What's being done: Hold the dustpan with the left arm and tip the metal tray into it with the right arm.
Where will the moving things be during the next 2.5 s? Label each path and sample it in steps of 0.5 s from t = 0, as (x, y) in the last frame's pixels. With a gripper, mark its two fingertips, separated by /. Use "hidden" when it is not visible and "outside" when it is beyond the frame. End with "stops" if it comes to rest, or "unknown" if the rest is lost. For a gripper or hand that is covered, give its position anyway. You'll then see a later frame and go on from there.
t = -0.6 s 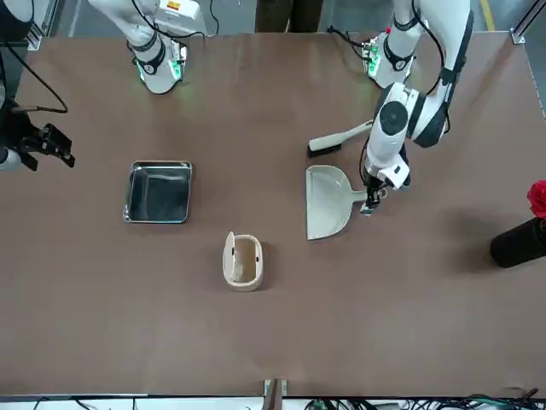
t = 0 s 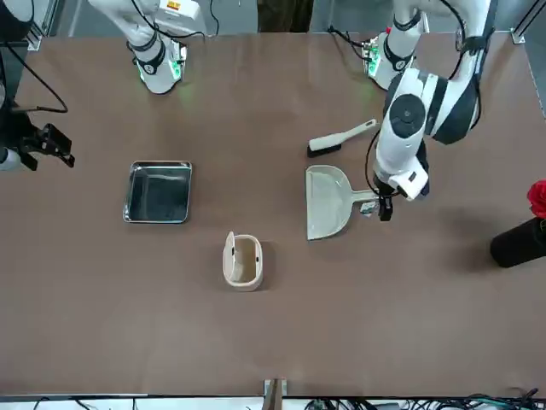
right gripper: (384, 220)/(388, 213) (410, 226)/(417, 222) (428, 225)/(442, 224) (433, 191)/(458, 190) (442, 158)/(478, 155) (447, 146)/(486, 145)

